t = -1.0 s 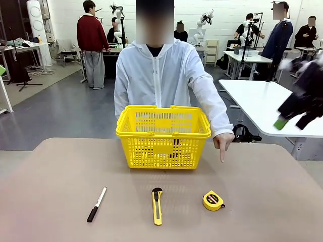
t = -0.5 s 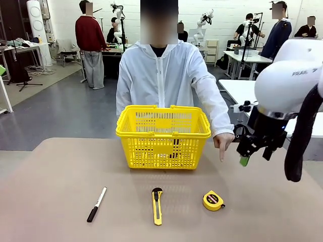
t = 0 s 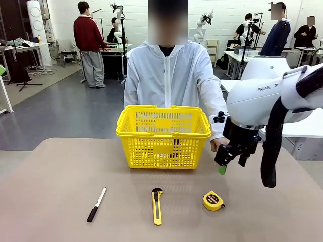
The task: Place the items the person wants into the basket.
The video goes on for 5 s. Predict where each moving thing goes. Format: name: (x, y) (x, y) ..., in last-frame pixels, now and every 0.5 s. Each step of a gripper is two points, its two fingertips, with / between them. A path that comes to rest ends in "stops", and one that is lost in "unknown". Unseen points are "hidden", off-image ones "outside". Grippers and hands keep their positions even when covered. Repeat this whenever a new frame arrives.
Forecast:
yellow tape measure: (213, 201) (213, 201) (213, 201) (213, 201) (213, 201) (213, 201) (213, 201) (215, 184) (219, 140) (216, 103) (187, 102)
robot's right gripper: (242, 167)/(222, 173) (231, 170)/(212, 178) (231, 170)/(212, 178) (227, 181)/(208, 190) (222, 195)/(205, 206) (220, 197)/(203, 209) (213, 203)/(209, 206) (216, 199)/(206, 206) (237, 169)/(221, 175) (224, 98)/(207, 103) (187, 104)/(174, 109)

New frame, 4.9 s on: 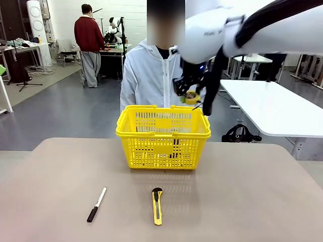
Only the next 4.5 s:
yellow tape measure: (191, 98) (171, 121) (162, 143) (160, 152) stops
robot's right gripper: (194, 99)/(181, 103) (171, 124)/(160, 129) (170, 131)/(155, 138) (171, 129)/(155, 137) (171, 127)/(155, 135) (211, 98)/(189, 103) (299, 107)/(284, 110) outside/(320, 107) outside/(307, 93) (322, 91)/(304, 92)

